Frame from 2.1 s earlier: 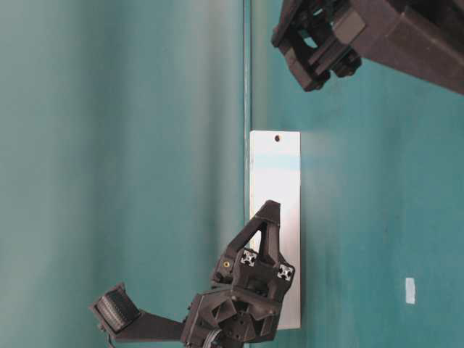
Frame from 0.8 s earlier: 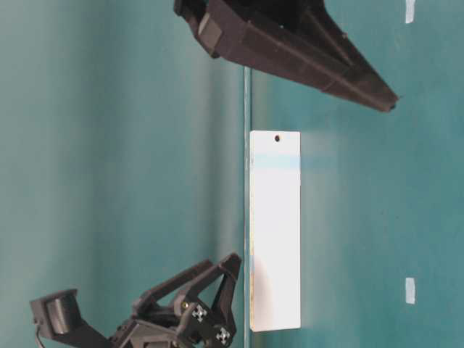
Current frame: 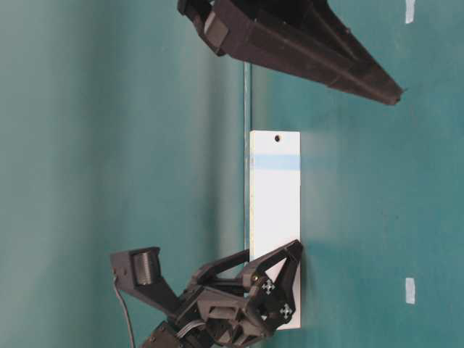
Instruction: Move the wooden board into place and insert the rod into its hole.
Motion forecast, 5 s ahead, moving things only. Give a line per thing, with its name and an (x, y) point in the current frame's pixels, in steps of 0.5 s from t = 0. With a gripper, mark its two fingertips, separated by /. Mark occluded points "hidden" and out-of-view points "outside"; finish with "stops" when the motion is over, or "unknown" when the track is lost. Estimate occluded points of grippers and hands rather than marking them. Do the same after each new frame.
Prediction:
white wooden board with blue stripe: (275, 230) (275, 230) (273, 233) (252, 181) (263, 106) (307, 57) (341, 42) (372, 35) (380, 35) stops
left gripper: (299, 242)/(258, 250) (299, 238)/(263, 248) (295, 237)/(280, 243) (279, 183)/(264, 190) (292, 107)/(278, 115) (335, 21)/(319, 29) (366, 2)/(349, 7) (395, 0)/(377, 0) (414, 0)/(381, 0) (420, 0)/(377, 0) (423, 85)/(377, 82)
right gripper: (394, 102)/(400, 93) (389, 104)/(395, 95) (371, 102)/(378, 94) (309, 71)/(315, 62) (257, 43)/(263, 34) (233, 28)/(239, 19) (228, 21)/(235, 13) (228, 16)/(236, 8) (234, 12)/(240, 5) (236, 11)/(242, 4) (317, 74)/(321, 61)

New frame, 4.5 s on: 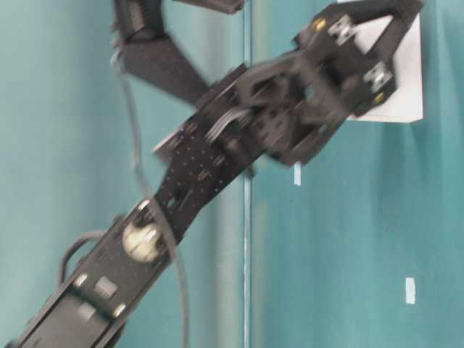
left gripper: (420, 0)/(377, 0) (423, 85)/(377, 83) (425, 171)/(377, 166) (426, 239)/(377, 231) (425, 242)/(377, 235) (423, 245)/(377, 238) (420, 248)/(374, 241) (418, 249)/(372, 242) (413, 243)/(368, 236) (414, 241)/(368, 235) (415, 239)/(368, 233)
right gripper: (236, 11)/(242, 4) (318, 75)/(322, 61) (400, 139)/(402, 118) (463, 190)/(463, 163) (463, 197)/(463, 163) (463, 203)/(463, 163) (463, 208)/(463, 176) (463, 212)/(463, 191) (463, 219)/(463, 204) (463, 228)/(463, 212) (433, 223)/(436, 203)

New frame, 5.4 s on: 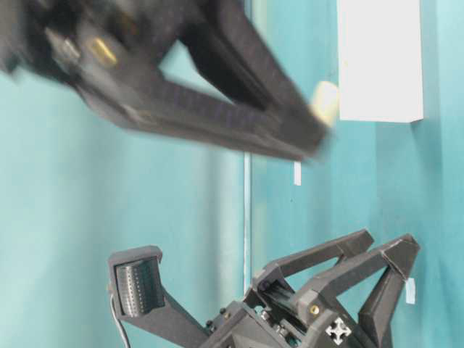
white wooden board with blue stripe: (380, 35) (380, 35) (380, 35) (378, 35) (367, 36) (367, 36) (367, 35) (367, 35) stops
small wooden rod: (323, 109) (194, 55) (169, 31) (161, 19) (182, 7) (210, 36) (269, 59) (318, 77) (326, 75) (329, 70) (332, 66)
left gripper: (414, 238)/(368, 233) (394, 192)/(351, 194) (419, 126)/(373, 136) (422, 89)/(380, 105) (402, 95)/(381, 106) (402, 94)/(381, 105) (402, 93)/(382, 104) stops
right gripper: (308, 156)/(326, 132) (175, 91)/(188, 71) (145, 59)/(159, 42) (136, 40)/(151, 27) (159, 24)/(173, 14) (185, 54)/(200, 41) (244, 77)/(260, 66) (293, 97)/(310, 86) (302, 93)/(319, 82) (307, 78)/(324, 68) (315, 76)/(333, 65)

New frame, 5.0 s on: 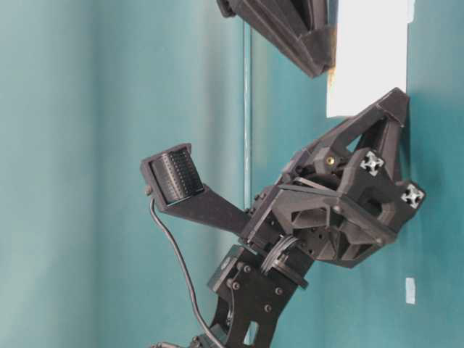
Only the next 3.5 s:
left gripper: (403, 91)/(383, 102) (405, 90)/(384, 101) (405, 90)/(384, 101) (422, 112)/(386, 122) (439, 134)/(387, 143) (433, 159)/(380, 165) (422, 185)/(370, 187) (410, 210)/(361, 209)
right gripper: (315, 76)/(333, 65) (318, 70)/(336, 59) (285, 94)/(320, 76) (272, 79)/(305, 59) (258, 65)/(290, 42) outside outside outside

